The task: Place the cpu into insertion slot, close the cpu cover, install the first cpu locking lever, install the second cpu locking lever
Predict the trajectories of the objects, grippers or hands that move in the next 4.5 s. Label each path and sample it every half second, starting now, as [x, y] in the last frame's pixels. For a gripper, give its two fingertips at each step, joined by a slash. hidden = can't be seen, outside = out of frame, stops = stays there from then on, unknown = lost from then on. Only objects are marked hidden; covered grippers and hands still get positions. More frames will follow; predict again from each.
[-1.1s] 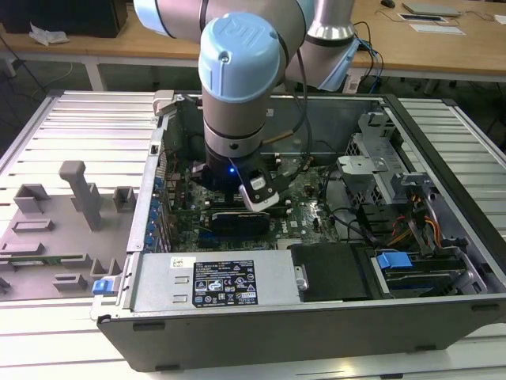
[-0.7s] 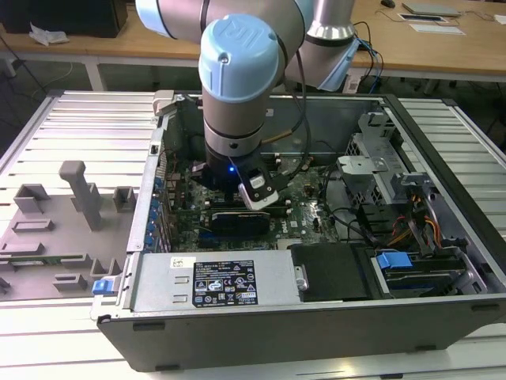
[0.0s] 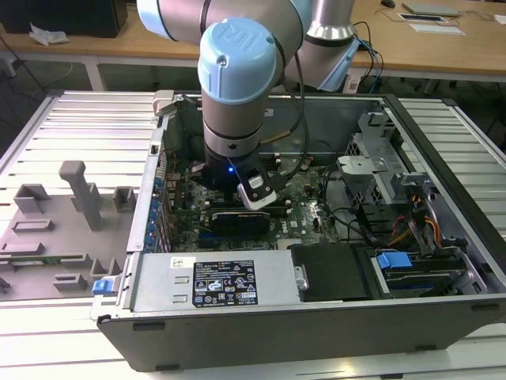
gripper: [229, 196]/[229, 196] [228, 197]/[228, 197] [228, 197]/[227, 197] [228, 198]/[227, 198] [229, 190]/[229, 190] [244, 189]/[244, 189] [254, 189]/[253, 189] [253, 187]/[253, 187] [253, 181]/[252, 181] [253, 174]/[253, 174]

